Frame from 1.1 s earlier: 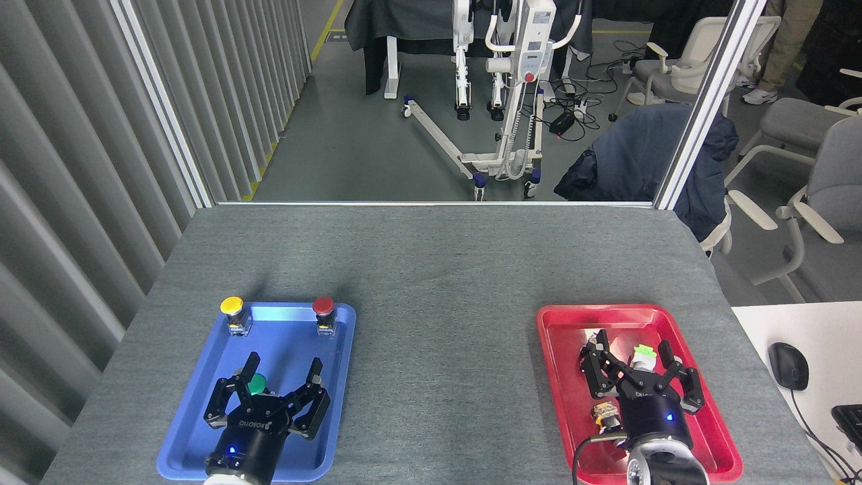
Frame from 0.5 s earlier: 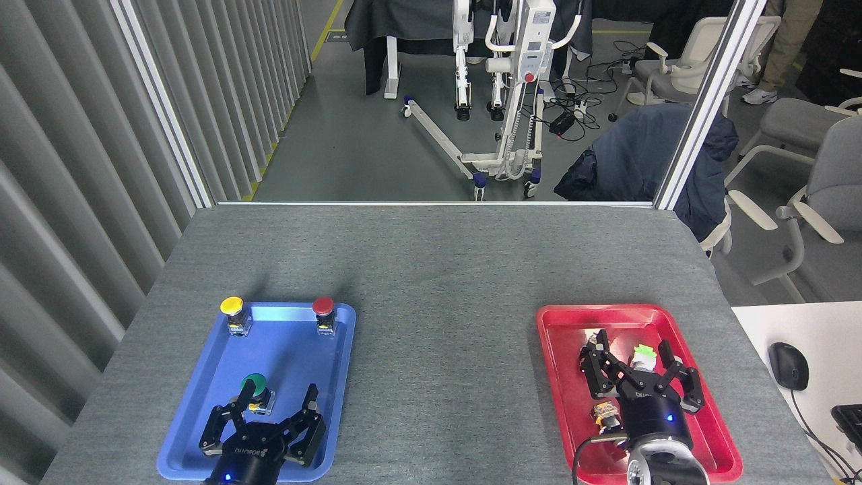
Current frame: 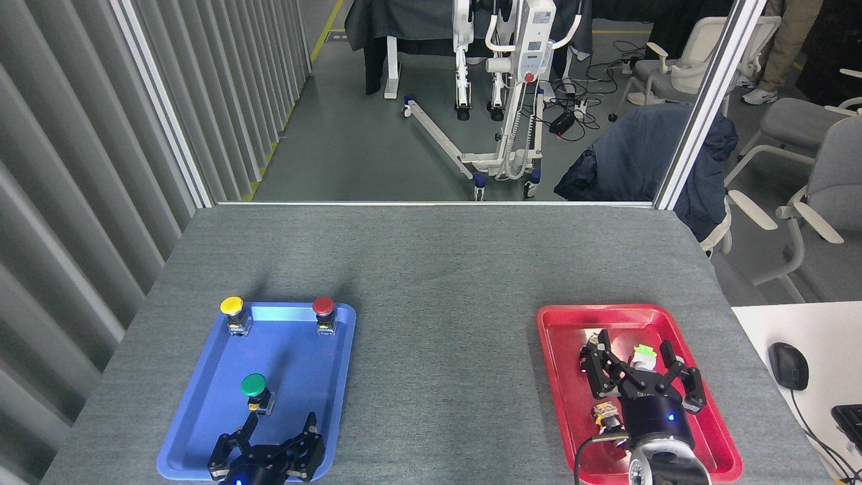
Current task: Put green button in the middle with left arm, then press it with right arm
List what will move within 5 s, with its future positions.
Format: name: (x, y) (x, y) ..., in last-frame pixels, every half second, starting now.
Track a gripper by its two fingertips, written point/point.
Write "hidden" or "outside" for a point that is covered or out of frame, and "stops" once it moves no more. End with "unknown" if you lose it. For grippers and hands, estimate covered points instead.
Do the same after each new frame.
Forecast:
green push button: (257, 393) (257, 392) (257, 392) (261, 391) (304, 374) (449, 381) (456, 391) stops
robot's left gripper: (256, 412)/(309, 412) (241, 407)/(293, 404) (232, 391)/(283, 387) (266, 381)/(268, 381) (293, 349)/(293, 349) (461, 377)/(461, 377) (441, 373)/(481, 401) (433, 387)/(472, 420) (342, 359)/(388, 386) (210, 320)/(266, 329) (238, 333)/(293, 338)
robot's right gripper: (662, 341)/(605, 334) (662, 344)/(605, 336) (663, 345)/(606, 338) (670, 342)/(612, 335) (671, 340)/(614, 330) (671, 339)/(615, 330) (638, 331)/(622, 329) (563, 329)/(563, 329) (493, 346)/(493, 346) (458, 356)/(458, 356) (453, 374)/(453, 374)

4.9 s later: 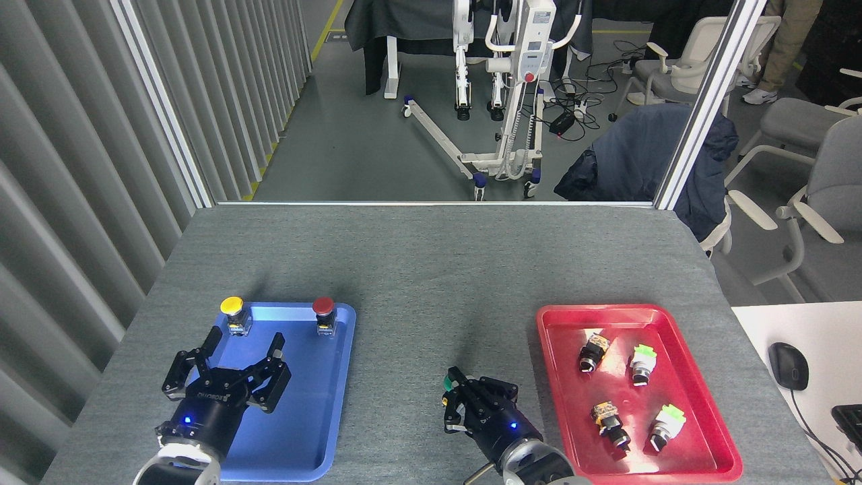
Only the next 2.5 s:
robot's left gripper: (218, 326)/(274, 331) (275, 341)/(327, 342) (269, 346)/(322, 346) (267, 343)/(320, 345) (263, 336)/(317, 337) (260, 336)/(314, 337)
robot's right gripper: (452, 372)/(452, 372) (453, 381)/(453, 381) (479, 321)/(458, 323) (589, 299)/(534, 298) (622, 329)/(564, 326) (644, 333)/(585, 329)

